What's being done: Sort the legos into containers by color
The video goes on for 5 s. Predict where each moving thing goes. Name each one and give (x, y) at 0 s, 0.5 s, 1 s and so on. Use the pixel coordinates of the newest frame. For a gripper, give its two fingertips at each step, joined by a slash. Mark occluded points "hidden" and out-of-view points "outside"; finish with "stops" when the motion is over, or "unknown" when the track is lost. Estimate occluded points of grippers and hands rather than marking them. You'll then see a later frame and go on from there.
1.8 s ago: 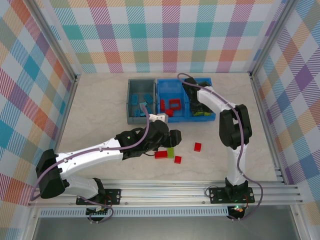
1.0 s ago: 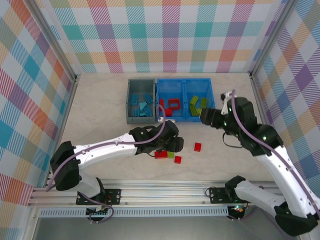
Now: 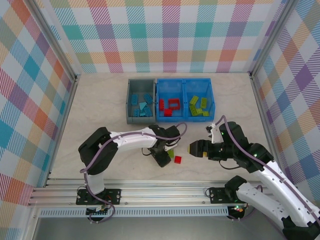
lime green lego brick: (170, 152) (171, 152) (171, 151) (172, 151) (172, 151) (172, 151) (172, 151) (172, 151) (173, 151) hidden (194, 94)
robot's left gripper: (154, 151)/(162, 162) (159, 149)/(162, 153) (168, 97)/(172, 98) (165, 94)/(169, 95) (164, 95)/(173, 95) (169, 85)/(178, 84) (137, 107)/(148, 105) (120, 152)/(129, 151) (125, 157)/(134, 155) (139, 146)/(148, 145) (185, 127)/(196, 131)
robot's right gripper: (188, 150)/(198, 152) (187, 148)/(197, 150) (176, 139)/(187, 135) (168, 127)/(182, 124) (168, 125)/(182, 123) (176, 137)/(188, 136) (167, 147)/(179, 145) (169, 152)/(176, 150) (170, 153)/(176, 152) (187, 121)/(192, 121) (193, 96)/(197, 97)

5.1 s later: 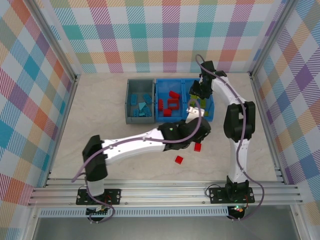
lime green lego brick: (194, 94) (188, 96) stops
robot's left gripper: (190, 124)/(201, 128) (194, 125)/(205, 130) (188, 136)/(201, 140) (190, 142)/(202, 145) (195, 147)/(200, 149) (176, 117)/(181, 117) (172, 105)/(177, 104) (167, 94)/(172, 94) (163, 94)/(169, 93) (164, 94)/(172, 93) (148, 97)/(160, 96)
robot's right gripper: (191, 94)/(195, 96) (187, 93)/(195, 97) (204, 84)/(213, 89) (217, 107)/(228, 112) (219, 111)/(230, 116) (197, 124)/(206, 123) (181, 133)/(190, 129) (171, 135)/(181, 131) (168, 132)/(178, 127) (175, 134)/(185, 131) (174, 152)/(187, 155)

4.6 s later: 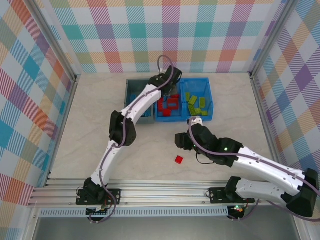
small red lego brick: (179, 160) hidden hidden hidden hidden (177, 115) stops
robot's left gripper: (164, 90)/(173, 89) (145, 110)/(157, 109) (137, 146)/(147, 146) (133, 143)/(143, 142) (131, 132)/(142, 131) (132, 132)/(143, 130) (126, 132)/(140, 129) (96, 127)/(114, 118) (92, 132)/(110, 127) (96, 125)/(113, 121) (98, 121)/(115, 118)
robot's right gripper: (177, 136)/(187, 135) (174, 154)/(186, 157) (173, 159)/(183, 162) (173, 148)/(178, 149) (171, 110)/(177, 110) (172, 112)/(180, 110) (168, 101)/(181, 99) (226, 112)/(245, 121) (222, 129)/(239, 134) (217, 117)/(234, 120) (214, 114)/(230, 115)

